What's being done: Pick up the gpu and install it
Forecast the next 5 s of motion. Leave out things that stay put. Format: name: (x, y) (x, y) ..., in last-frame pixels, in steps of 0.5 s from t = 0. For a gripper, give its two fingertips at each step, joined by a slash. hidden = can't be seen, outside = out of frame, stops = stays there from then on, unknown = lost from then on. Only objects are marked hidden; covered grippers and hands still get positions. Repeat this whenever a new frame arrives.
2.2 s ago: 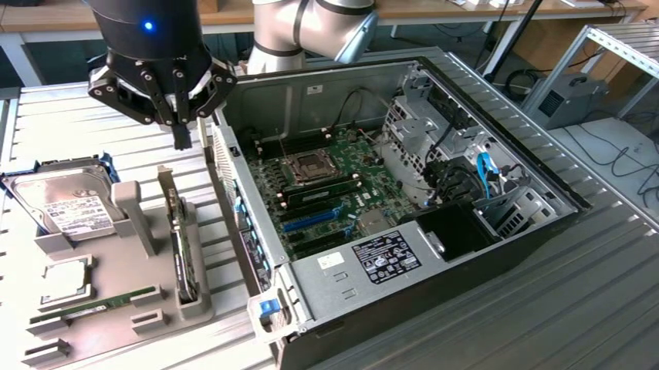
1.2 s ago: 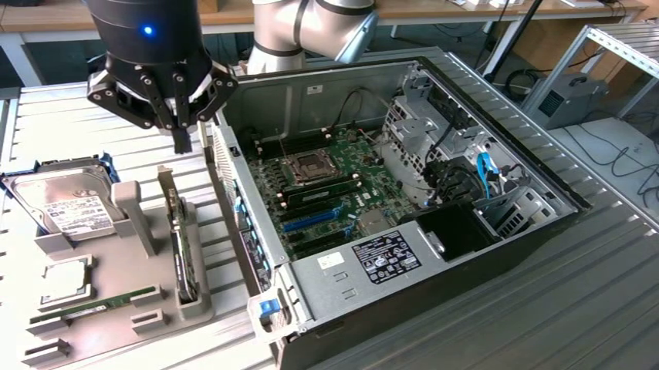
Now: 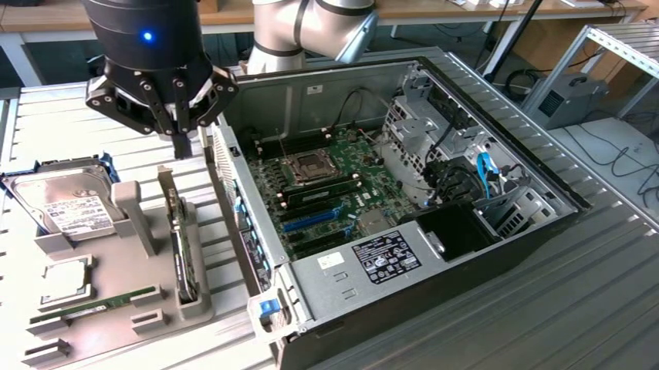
gripper: (186, 152)/(185, 153) (186, 155)/(185, 155) (186, 157)/(186, 157) (186, 159)/(186, 159) (186, 160)/(186, 161) (186, 162)/(186, 162) (186, 164)/(186, 164) (186, 166)/(185, 166) (186, 167)/(185, 168) stops

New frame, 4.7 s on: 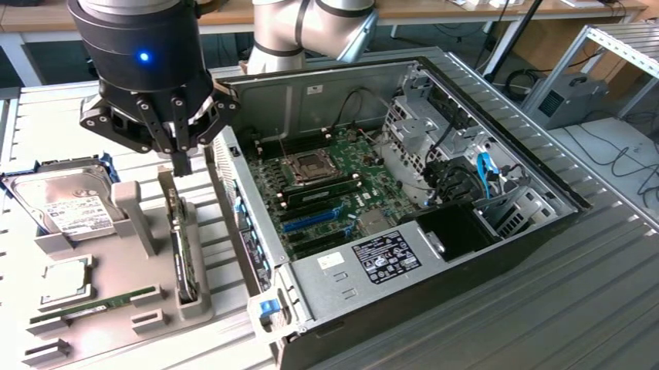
gripper: (186, 170)/(185, 170) (186, 172)/(185, 173) (186, 174)/(185, 174) (186, 176)/(185, 176) (186, 178)/(185, 179) (186, 182)/(185, 182) (186, 184)/(185, 184) (185, 195)/(185, 195) (186, 219)/(185, 219) (187, 232)/(186, 232) (187, 232)/(186, 232)

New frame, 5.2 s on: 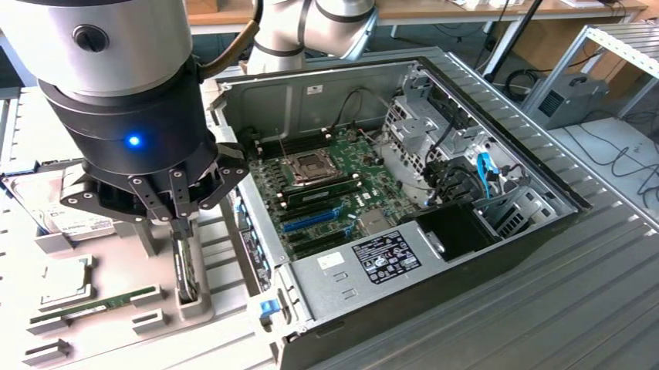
gripper: (187, 232)/(186, 232) (187, 232)/(186, 232) (198, 230)/(175, 235) (207, 227)/(164, 237) (208, 227)/(164, 237) (207, 228)/(164, 238) (208, 230)/(165, 240) (208, 231)/(165, 241) (208, 232)/(166, 242) stops

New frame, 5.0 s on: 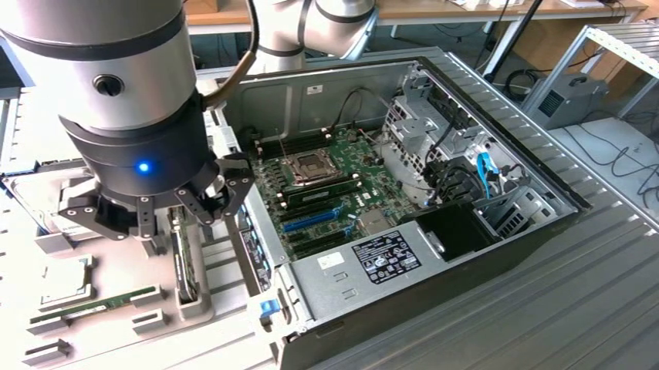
gripper: (209, 237)/(168, 247) (210, 239)/(169, 248) (210, 240)/(169, 250) (210, 242)/(170, 252) (211, 243)/(170, 253) (211, 244)/(171, 254) (211, 246)/(172, 256) (212, 248)/(172, 257) stops

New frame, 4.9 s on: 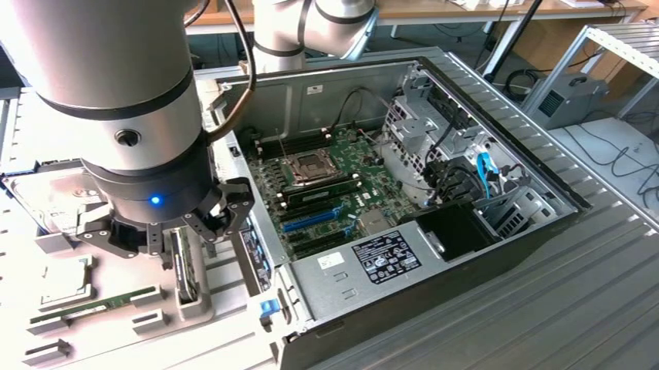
gripper: (212, 252)/(174, 262) (213, 253)/(174, 263) (213, 254)/(175, 264) (213, 256)/(176, 266) (214, 258)/(176, 268) (214, 260)/(177, 269) (215, 261)/(178, 271) (215, 263)/(178, 272) stops

